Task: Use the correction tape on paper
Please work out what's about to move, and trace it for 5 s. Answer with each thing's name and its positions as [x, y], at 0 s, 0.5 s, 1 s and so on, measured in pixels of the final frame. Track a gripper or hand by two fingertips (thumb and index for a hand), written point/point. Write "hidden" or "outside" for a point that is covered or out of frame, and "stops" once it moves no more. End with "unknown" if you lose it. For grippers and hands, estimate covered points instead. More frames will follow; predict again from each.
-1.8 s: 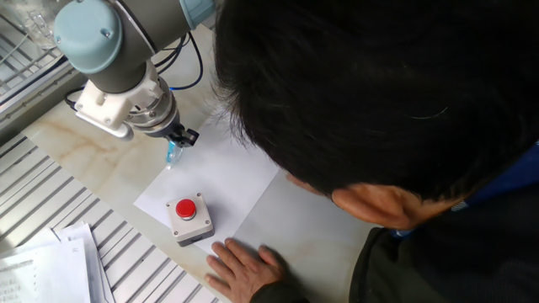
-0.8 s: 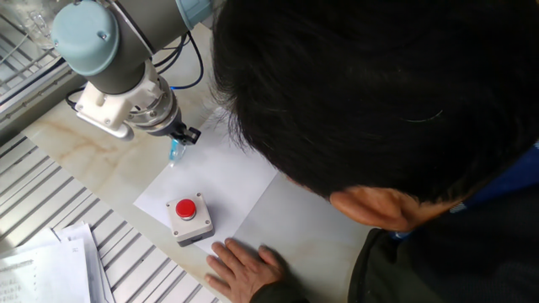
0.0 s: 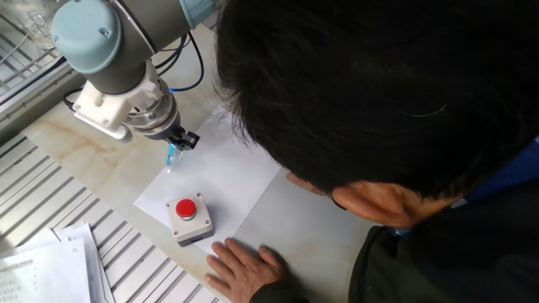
blue correction tape dispenser: [174, 154] [172, 160] [169, 166] [168, 170] [168, 166] [170, 158] [172, 152] stops
gripper: [180, 145]/[180, 144] [179, 149]/[178, 149] [176, 159]/[175, 159] [174, 162]/[173, 162] [172, 164]/[172, 164] [175, 148]/[174, 147] [178, 143]/[177, 142] stops

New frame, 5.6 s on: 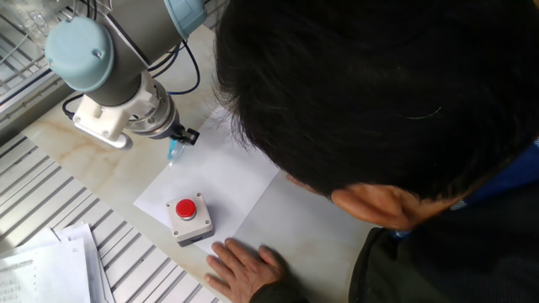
blue correction tape dispenser: [175, 148] [175, 148] [175, 149] [173, 153] [173, 154] [174, 152] [175, 149] [174, 151] [172, 156] [169, 159] [168, 162]
gripper: [181, 138]/[181, 138] [182, 137]/[181, 137] [181, 140]/[180, 139] [179, 144]/[178, 143] [178, 144]/[178, 144] [180, 141]/[179, 141] [181, 139]/[180, 139] [181, 140]/[180, 140] [177, 147]/[177, 147] stops

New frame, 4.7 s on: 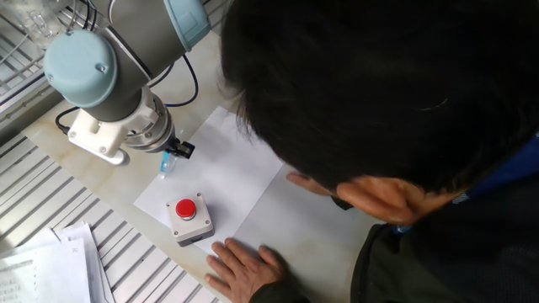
blue correction tape dispenser: [168, 161] [168, 163] [165, 167] [158, 177] [156, 174] [162, 163] [165, 158] [168, 156] stops
hand on the right: [288, 176]/[278, 146] [294, 165]/[273, 140] [299, 156]/[269, 135] [297, 164]/[272, 142] [298, 167]/[276, 147] [300, 169]/[285, 150] stops
gripper: [174, 151]/[173, 150] [174, 149]/[173, 148] [171, 159]/[170, 159] [164, 169]/[163, 169] [162, 166]/[161, 166] [169, 153]/[168, 153] [173, 146]/[172, 146] stops

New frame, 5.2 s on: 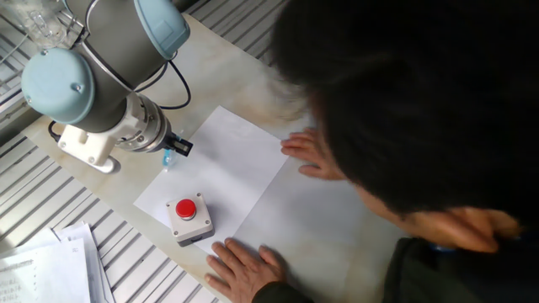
gripper: [175, 145]/[175, 145] [175, 145]/[174, 145] [175, 145]/[175, 145] [175, 143]/[175, 143] [177, 142]/[176, 142] [178, 141]/[177, 141] [179, 140]/[178, 140] [179, 139]/[179, 139] [181, 137]/[180, 137] [181, 136]/[181, 135] [178, 140]/[178, 140]

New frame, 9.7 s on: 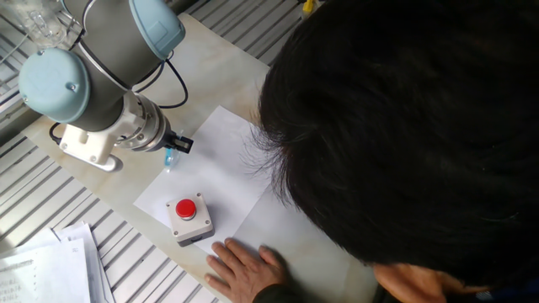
blue correction tape dispenser: [172, 156] [172, 156] [173, 153] [173, 152] [174, 152] [176, 149] [178, 146] [178, 154] [177, 167] [178, 163] [179, 150]
gripper: [177, 145]/[176, 145] [177, 144]/[177, 144] [178, 142]/[177, 142] [178, 141]/[178, 141] [179, 140]/[178, 139] [180, 137]/[179, 136] [182, 133]/[181, 133] [189, 148]/[188, 148] [186, 161]/[185, 161] [181, 155]/[181, 155] [183, 135]/[182, 135]

